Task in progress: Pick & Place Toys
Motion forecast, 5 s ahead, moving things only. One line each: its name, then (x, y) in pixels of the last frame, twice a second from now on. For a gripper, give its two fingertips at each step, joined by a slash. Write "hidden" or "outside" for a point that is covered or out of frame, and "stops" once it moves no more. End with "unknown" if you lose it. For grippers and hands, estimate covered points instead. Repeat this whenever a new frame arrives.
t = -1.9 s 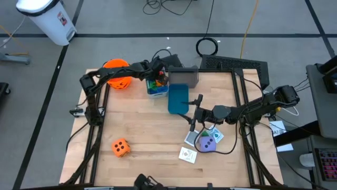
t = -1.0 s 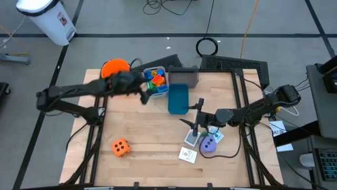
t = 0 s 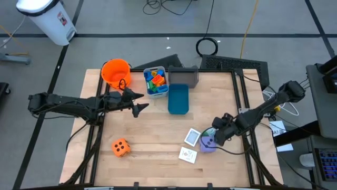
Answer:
light blue card box: (214, 134) (211, 131) (210, 127) (210, 124) (213, 122) (214, 121) (215, 120) (214, 119) (214, 117) (212, 115) (209, 114)
robot's right gripper: (212, 136)/(216, 127) (213, 138)/(216, 129) (217, 125)/(222, 118) (211, 127)/(217, 119) (212, 127)/(217, 119) (214, 123)/(219, 115) (213, 125)/(217, 116) (212, 122)/(217, 114) (216, 121)/(221, 113) (211, 117)/(216, 109) (200, 118)/(204, 109)

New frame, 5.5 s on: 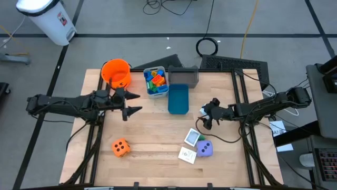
light blue card box: (207, 112) (207, 111) (206, 111) (203, 112) (201, 111) (199, 113) (198, 114) (198, 116) (197, 118) (195, 115) (195, 115)
robot's right gripper: (196, 117)/(200, 107) (202, 115)/(207, 104) (203, 116)/(209, 106) (203, 119)/(208, 108) (202, 116)/(204, 105) (200, 114)/(202, 103) (200, 120)/(201, 108) (199, 124)/(197, 111) (198, 122)/(196, 111) (197, 119)/(196, 114) (196, 117)/(196, 117)

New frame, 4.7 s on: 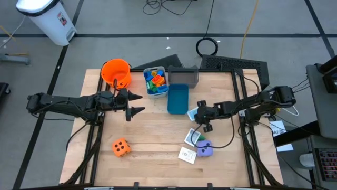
light blue card box: (195, 113) (195, 115) (195, 117) (195, 117) (190, 121) (185, 123) (183, 123) (184, 123) (185, 125) (190, 127) (194, 127)
dark blue card box: (192, 137) (192, 137) (192, 137) (192, 137) (192, 138) (192, 139) (191, 139) (191, 139) (191, 142) stops
robot's left gripper: (143, 97)/(145, 108) (143, 97)/(145, 108) (143, 97)/(145, 108) (147, 99)/(149, 109) (158, 108)/(160, 118) (163, 118)/(166, 126) (172, 120)/(175, 129) stops
robot's right gripper: (196, 118)/(196, 116) (195, 117)/(195, 117) (195, 118)/(195, 118) (200, 110)/(200, 109) (194, 119)/(194, 119) (189, 129)/(189, 129) (187, 122)/(187, 122) (196, 124)/(196, 124) (201, 129)/(201, 129) (197, 128)/(197, 128) (193, 124)/(193, 124)

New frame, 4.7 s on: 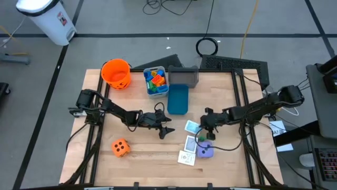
light blue card box: (193, 127) (195, 126) (188, 123) (187, 126) (187, 129) (187, 127) (186, 127) (187, 124) (189, 121) (188, 108) (185, 94)
robot's right gripper: (197, 127)/(197, 127) (193, 122)/(193, 122) (196, 119)/(196, 119) (196, 128)/(196, 128) (186, 125)/(186, 124) (184, 135)/(183, 126) (186, 132)/(186, 119) (187, 132)/(187, 122) (187, 129)/(186, 119) (187, 116)/(187, 106) (184, 96)/(186, 86)

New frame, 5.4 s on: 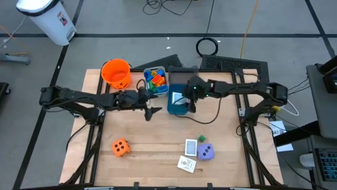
light blue card box: (179, 99) (178, 101) (180, 86) (187, 74) (186, 75) (183, 78) stops
dark blue card box: (191, 148) (191, 148) (191, 148) (191, 148) (191, 148) (191, 148) (191, 148) (191, 148) hidden (194, 129) (194, 128)
purple foam die: (205, 152) (205, 152) (205, 152) (205, 152) (205, 152) (205, 152) (205, 152) (204, 152) (208, 139) (210, 134) (210, 133)
robot's right gripper: (178, 103)/(179, 93) (177, 105)/(177, 96) (177, 93)/(179, 83) (186, 75)/(190, 66) (183, 78)/(188, 68) (182, 84)/(186, 73) (185, 135)/(181, 121) (190, 157)/(185, 144) (189, 141)/(186, 128) (186, 132)/(187, 119) (190, 127)/(195, 116)

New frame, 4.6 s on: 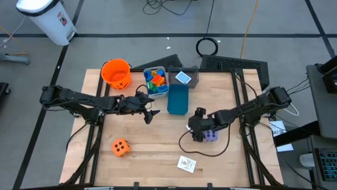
dark blue card box: (194, 129) (194, 128) (194, 129) (194, 128) (193, 125) (187, 123) (181, 116) (182, 100) (183, 84) (183, 75) (181, 78)
purple foam die: (210, 134) (210, 133) (215, 132) (217, 130) stops
robot's right gripper: (188, 131)/(189, 118) (190, 127)/(194, 115) (194, 133)/(190, 120) (194, 131)/(191, 119) (195, 130)/(192, 120) (187, 128)/(185, 118) (177, 116)/(175, 105) (179, 85)/(181, 75) (182, 76)/(186, 68) (181, 79)/(186, 69) (179, 82)/(184, 70)

